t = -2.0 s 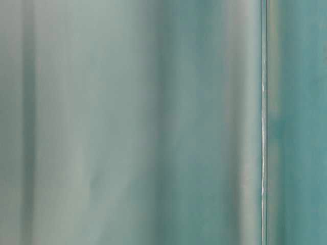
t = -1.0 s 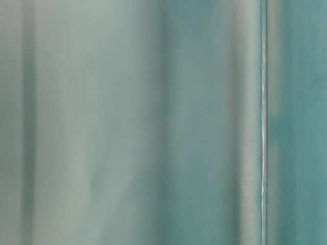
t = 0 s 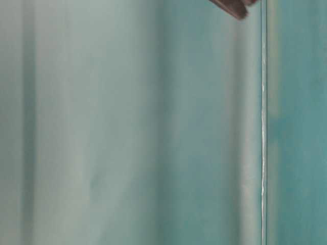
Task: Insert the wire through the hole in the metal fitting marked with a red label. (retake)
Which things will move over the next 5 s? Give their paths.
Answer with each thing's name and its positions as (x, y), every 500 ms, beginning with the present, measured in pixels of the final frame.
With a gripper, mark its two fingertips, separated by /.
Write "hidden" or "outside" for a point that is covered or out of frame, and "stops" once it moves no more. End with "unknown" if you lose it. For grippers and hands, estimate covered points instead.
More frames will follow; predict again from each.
thin white wire: hidden hidden hidden hidden hidden hidden hidden hidden (294, 59) (284, 54) (303, 51)
right gripper: (243, 17)/(251, 4) (292, 37)/(312, 24) (326, 48)/(326, 33) outside outside outside outside outside (290, 63)/(292, 63) (280, 52)/(282, 52) (300, 40)/(302, 39)

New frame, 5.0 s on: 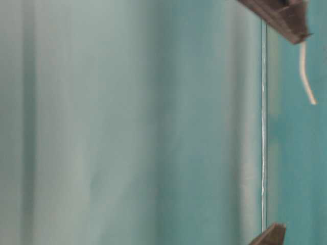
right gripper: (300, 40)/(302, 40) (326, 12)/(326, 12) outside outside outside outside outside outside outside outside outside
left gripper: (281, 225)/(278, 225) (318, 211)/(316, 211) outside outside outside outside outside outside outside outside outside

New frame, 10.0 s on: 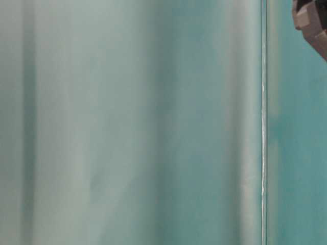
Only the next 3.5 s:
right gripper: outside outside outside outside outside (306, 97)/(326, 101) (284, 87)/(309, 89) (278, 86)/(302, 89)

